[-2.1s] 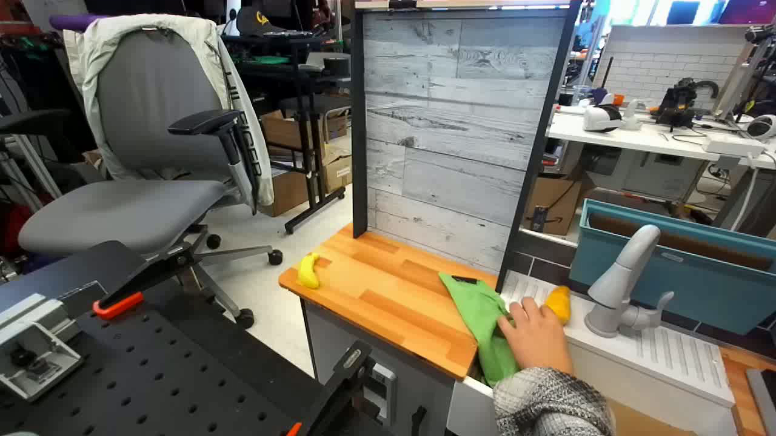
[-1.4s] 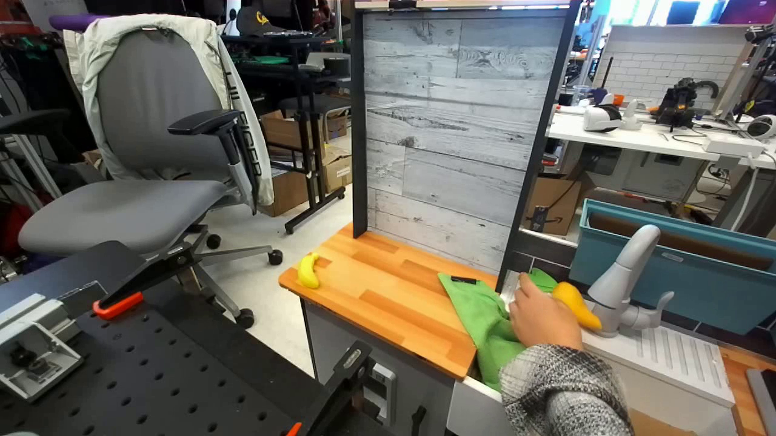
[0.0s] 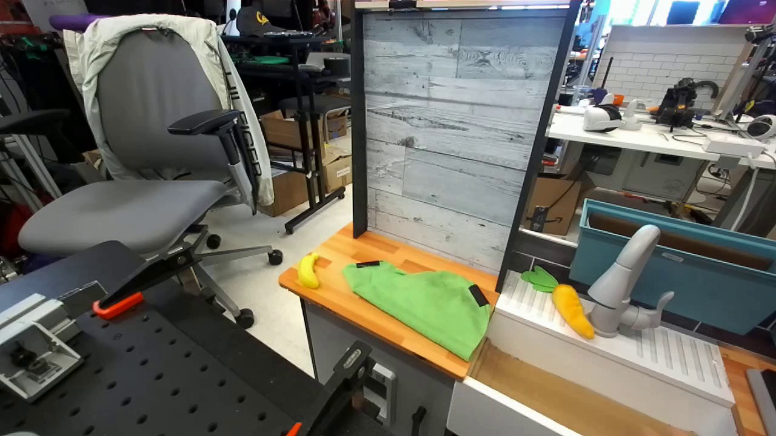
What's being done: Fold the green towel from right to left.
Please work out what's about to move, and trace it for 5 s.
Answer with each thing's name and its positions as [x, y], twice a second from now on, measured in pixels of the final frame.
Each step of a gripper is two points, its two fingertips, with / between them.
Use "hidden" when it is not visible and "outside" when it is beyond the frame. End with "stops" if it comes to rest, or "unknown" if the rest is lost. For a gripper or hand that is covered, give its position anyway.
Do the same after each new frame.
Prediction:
gripper: outside outside outside outside outside outside [358, 19]/[302, 26] [427, 151]/[375, 130] [441, 178]/[393, 153] [449, 196]/[401, 171] [476, 261]/[428, 230]

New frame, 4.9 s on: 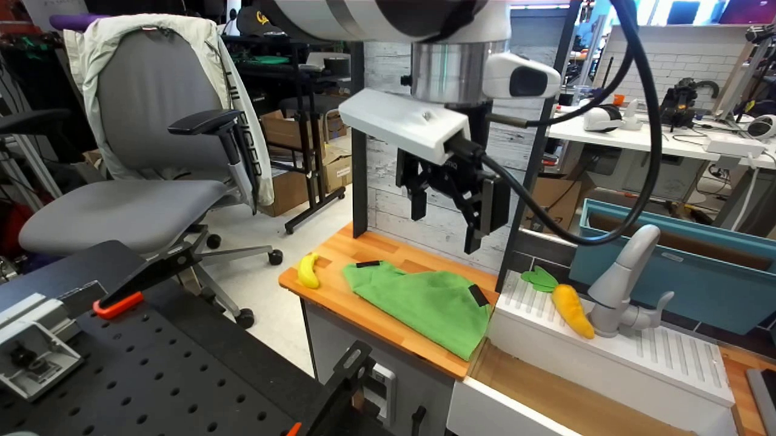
green towel: [424, 304] [424, 304] [424, 304] [424, 304] [424, 304] [430, 306] [425, 301] [419, 295] [400, 285] [376, 275] [370, 278]
gripper: [468, 248]/[420, 218] [486, 280]/[440, 250] [497, 315]/[453, 283] [500, 339]/[457, 306] [499, 343]/[457, 311] [489, 336]/[468, 319] [485, 327]/[481, 324] [480, 304]/[476, 301] [439, 265]/[435, 263] [382, 237]/[378, 236] [363, 260]/[360, 259]

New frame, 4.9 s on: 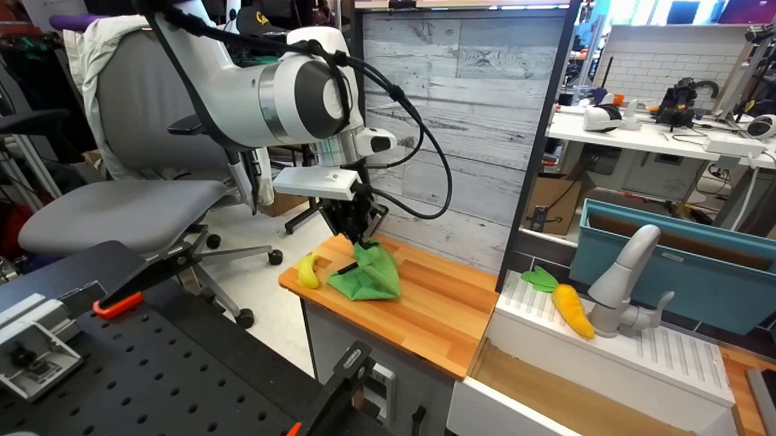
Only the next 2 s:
gripper: [365, 250]/[361, 250] [365, 282]/[362, 281] [389, 282]/[367, 279] [409, 275]/[369, 270] [404, 251]/[364, 245]

